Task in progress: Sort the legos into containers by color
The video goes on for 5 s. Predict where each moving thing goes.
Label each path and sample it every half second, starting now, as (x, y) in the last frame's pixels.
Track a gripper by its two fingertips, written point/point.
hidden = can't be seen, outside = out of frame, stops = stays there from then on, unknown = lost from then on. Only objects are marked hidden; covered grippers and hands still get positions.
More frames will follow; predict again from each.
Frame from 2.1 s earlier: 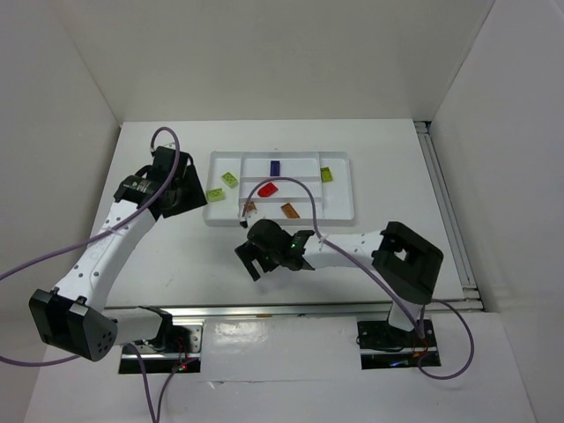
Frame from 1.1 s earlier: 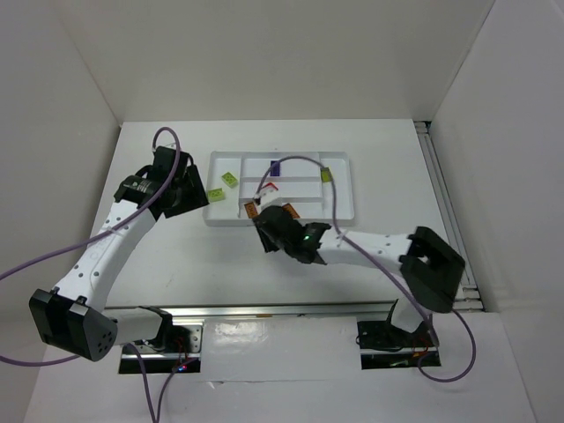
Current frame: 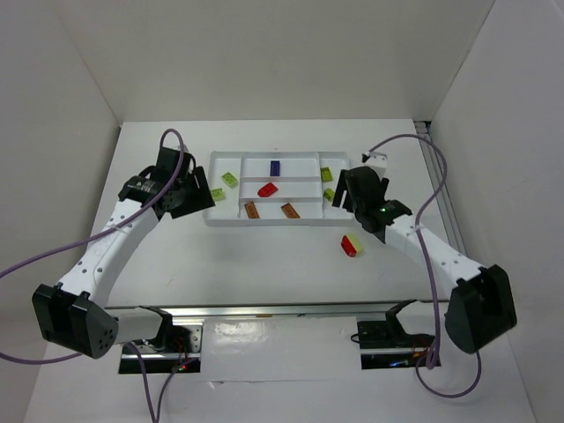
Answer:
red lego brick: (348, 246) (348, 246) (348, 246) (322, 228) (309, 229) (304, 229) (304, 229) (289, 220) (266, 207) (253, 201) (252, 204)
pale lime square lego brick: (358, 248) hidden hidden hidden hidden hidden hidden hidden (276, 208) (262, 202) (262, 205)
pale lime square lego brick: (352, 239) hidden hidden hidden (312, 221) (311, 220) (311, 220) (295, 211) (270, 197) (255, 191) (255, 194)
robot's left gripper: (192, 210)/(213, 203) (200, 212)/(221, 207) (206, 215)/(227, 210) (251, 210)/(271, 209) (287, 216)/(300, 218) (296, 225)/(308, 225) (303, 229)/(308, 229) (297, 224)/(301, 224) (262, 203)/(266, 203) (250, 198)/(252, 199) (249, 199)/(251, 201)
robot's right gripper: (340, 195)/(365, 201) (334, 240)/(362, 245) (337, 247)/(351, 248) (318, 234)/(331, 232) (305, 238)/(317, 233) (302, 237)/(314, 232) (302, 237)/(314, 232) (297, 239)/(320, 228) (283, 217)/(295, 208) (272, 206)/(278, 198) (263, 211)/(263, 203)

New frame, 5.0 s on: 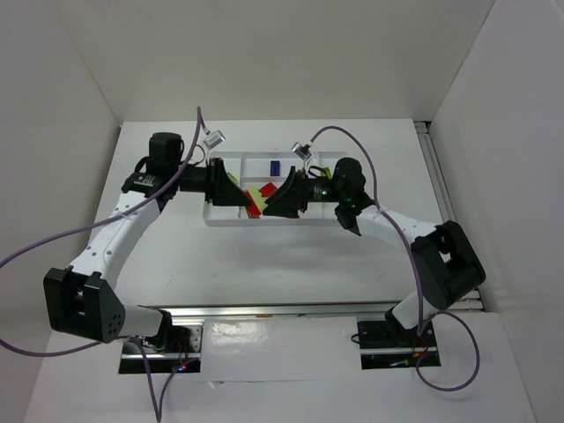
red lego brick: (252, 204) (250, 205) (243, 201) (217, 190) (181, 191) (190, 193) (221, 196) (232, 201) stops
pale lime square lego brick: (262, 205) (262, 203) (265, 198) (257, 188) (226, 192) (221, 208) stops
pale lime square lego brick: (255, 194) (251, 194) (244, 190) (216, 179) (176, 178) (187, 181) (220, 184) (232, 189) (234, 189) (234, 190) (242, 182)
robot's left gripper: (249, 199)/(251, 201) (249, 202)/(250, 204) (239, 197)/(241, 199) (198, 176)/(205, 174) (171, 189)/(180, 185) (181, 191)/(189, 187) (222, 197)/(226, 196) (230, 198)/(232, 199) stops
robot's right gripper: (263, 211)/(263, 204) (259, 208)/(259, 205) (270, 197)/(271, 195) (245, 175)/(250, 173) (225, 193)/(233, 191) (223, 194)/(237, 189) (261, 179)/(269, 170) (250, 193)/(250, 184) (240, 189)/(236, 183) (235, 191)/(233, 187) (239, 186)/(238, 184)

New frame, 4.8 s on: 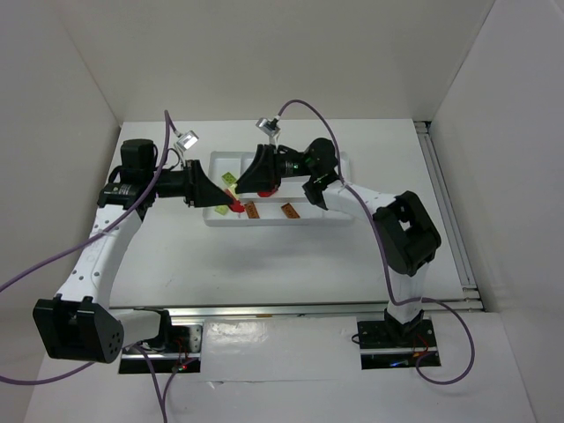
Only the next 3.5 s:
red lego brick: (234, 202) (229, 197) (186, 194) (181, 201) (209, 196) (263, 177) (297, 179) (297, 188)
pale lime square lego brick: (234, 190) (258, 167) (222, 159) (227, 176) (227, 177) (227, 177) (227, 177) hidden
robot's left gripper: (230, 198)/(233, 200) (223, 192)/(228, 193) (178, 190)/(187, 186) (172, 198)/(182, 195) (201, 193)/(210, 191) (260, 174)/(268, 172) (291, 176)/(299, 174) (285, 184)/(307, 179)
robot's right gripper: (235, 190)/(233, 188) (258, 165)/(258, 164) (220, 154)/(225, 153) (216, 171)/(230, 168) (247, 160)/(265, 156) (330, 177)/(352, 179) (352, 178)/(374, 183) (350, 182)/(377, 189)

